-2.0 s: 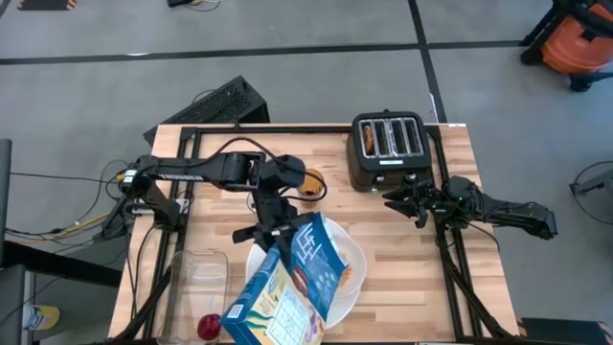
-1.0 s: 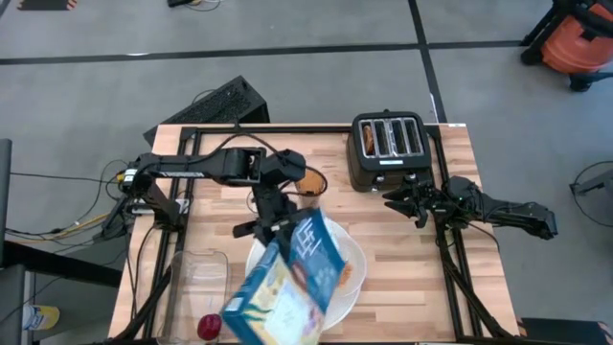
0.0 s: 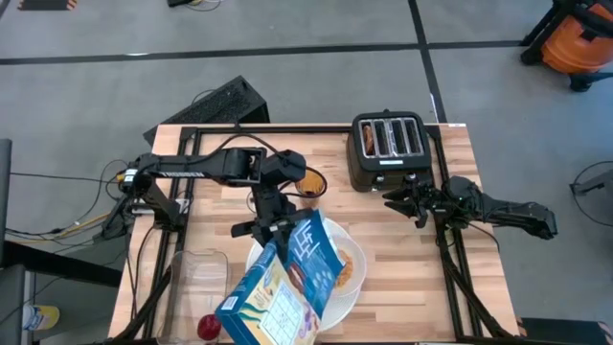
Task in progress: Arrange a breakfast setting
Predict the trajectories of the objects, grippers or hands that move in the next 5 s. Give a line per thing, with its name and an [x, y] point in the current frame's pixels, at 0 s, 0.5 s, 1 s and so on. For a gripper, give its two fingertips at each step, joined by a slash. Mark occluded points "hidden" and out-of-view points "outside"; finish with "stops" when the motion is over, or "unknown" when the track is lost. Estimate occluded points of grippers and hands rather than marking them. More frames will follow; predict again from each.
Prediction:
blue cereal box: [283, 286] [284, 283] [291, 276] [291, 278] [286, 280] [281, 283] [282, 283] [283, 284] [283, 282] [271, 280] [274, 278]
robot's left gripper: [279, 264]/[285, 263] [281, 262]/[286, 261] [284, 255]/[290, 254] [285, 257]/[290, 256] [273, 264]/[277, 264] [272, 263]/[275, 265] [269, 266]/[271, 268] [268, 271]/[269, 274] [269, 270]/[270, 274] [259, 270]/[261, 273] [263, 269]/[264, 272]

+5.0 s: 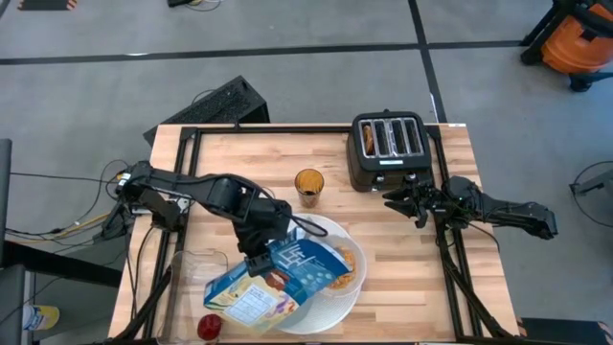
blue cereal box: [274, 278] [293, 276] [299, 262] [305, 247] [309, 251] [306, 258] [306, 251] [301, 223] [294, 197] [286, 170] [270, 138]
robot's left gripper: [263, 269]/[264, 272] [274, 268]/[274, 271] [273, 254]/[273, 258] [275, 241]/[274, 245] [278, 243]/[277, 247] [276, 249]/[275, 253] [275, 242]/[274, 245] [270, 216]/[269, 221] [267, 209]/[267, 209] [263, 194]/[263, 194] [242, 145]/[242, 145]

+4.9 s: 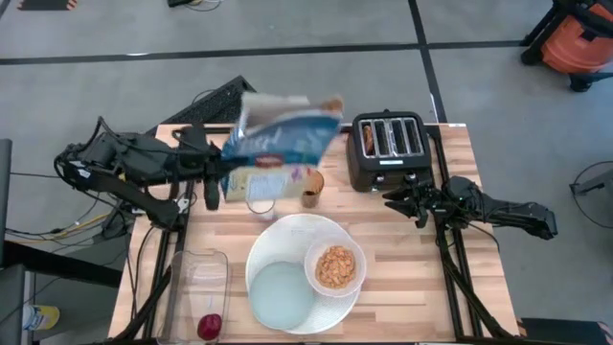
blue cereal box: [281, 149] [226, 94] [211, 98] [217, 125] [220, 136] [220, 139] [219, 140] [219, 142] stops
robot's left gripper: [249, 158]/[249, 158] [209, 111]/[209, 111] [197, 118]/[197, 118] [208, 142]/[208, 142] [213, 156]/[213, 156] [213, 158]/[213, 158] [213, 160]/[213, 160] [213, 162]/[214, 162] [208, 161]/[222, 164] [205, 163]/[221, 167] [207, 174]/[221, 181]

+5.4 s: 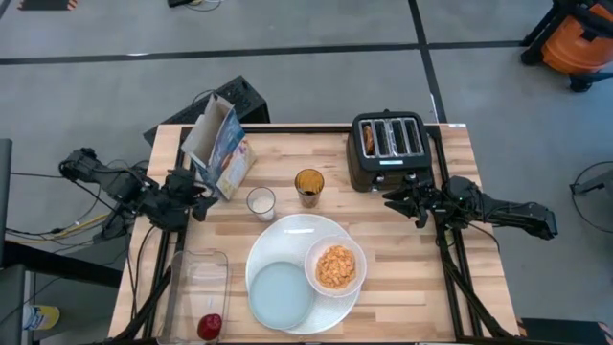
robot's left gripper: [207, 189]/[219, 197] [202, 205]/[212, 215] [219, 220]/[222, 232] [235, 208]/[226, 228] [234, 186]/[229, 206] [231, 170]/[231, 188] [233, 168]/[234, 186] [233, 169]/[234, 187] [235, 175]/[234, 195] stops
robot's right gripper: [385, 203]/[383, 197] [385, 203]/[383, 197] [385, 203]/[383, 197] [385, 203]/[383, 197] [384, 200]/[383, 193] [384, 197]/[382, 193] [384, 193]/[383, 190] [385, 185]/[384, 183] [400, 164]/[397, 162] [409, 131]/[410, 124] [377, 97]/[384, 95]

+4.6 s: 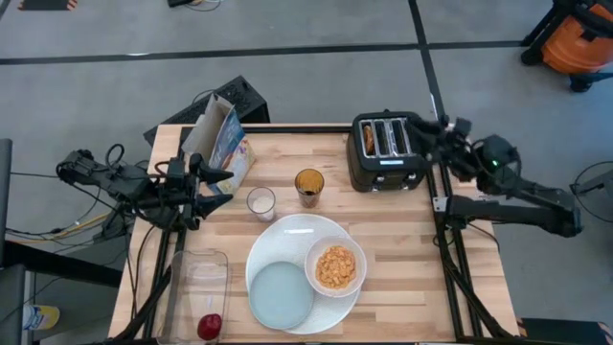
toasted bagel half: [369, 140] [369, 140] [369, 140] [369, 140] [369, 140] [369, 140] [369, 143] [371, 141] [382, 124] [368, 120] [343, 142]
robot's left gripper: [235, 175]/[234, 195] [235, 175]/[234, 195] [235, 176]/[234, 195] [236, 177]/[236, 197] [236, 178]/[236, 198] [236, 178]/[236, 198] [236, 178]/[236, 198] [236, 178]/[236, 198] [236, 178]/[236, 198] [248, 187]/[248, 207] [255, 195]/[252, 215]
robot's right gripper: [403, 122]/[406, 115] [374, 95]/[382, 94] [366, 110]/[375, 109] [367, 127]/[376, 126] [365, 136]/[374, 134] [364, 138]/[371, 136] [369, 139]/[372, 138] [374, 132]/[377, 132] [387, 119]/[391, 119] [381, 111]/[383, 110] [352, 142]/[353, 140]

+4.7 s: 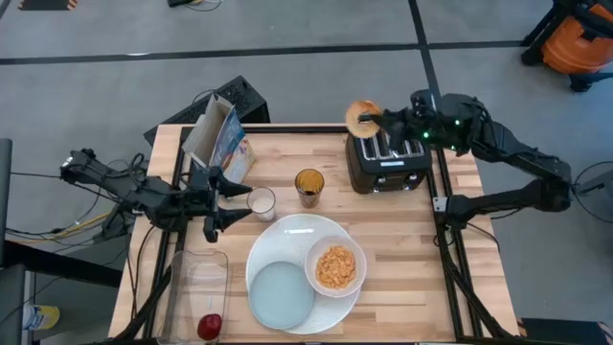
toasted bagel half: [363, 119] [329, 158] [295, 196] [289, 213] [288, 226] [285, 234] [285, 233] [285, 232] [278, 258] [267, 281] [266, 301]
robot's left gripper: [253, 190]/[253, 210] [256, 196]/[252, 214] [265, 205]/[263, 219] [277, 214]/[272, 228] [283, 225]/[276, 238] [287, 228]/[282, 239] [285, 231]/[284, 235] [285, 233]/[284, 236] [277, 263]/[277, 266] [261, 282]/[261, 285] [261, 301]/[262, 304]
robot's right gripper: [372, 117]/[374, 116] [336, 162]/[337, 159] [303, 193]/[303, 189] [302, 209]/[302, 206] [297, 223]/[297, 219] [297, 228]/[297, 225] [297, 227]/[297, 224] [298, 230]/[297, 221] [315, 219]/[313, 209] [327, 214]/[324, 203] [324, 215]/[322, 204]

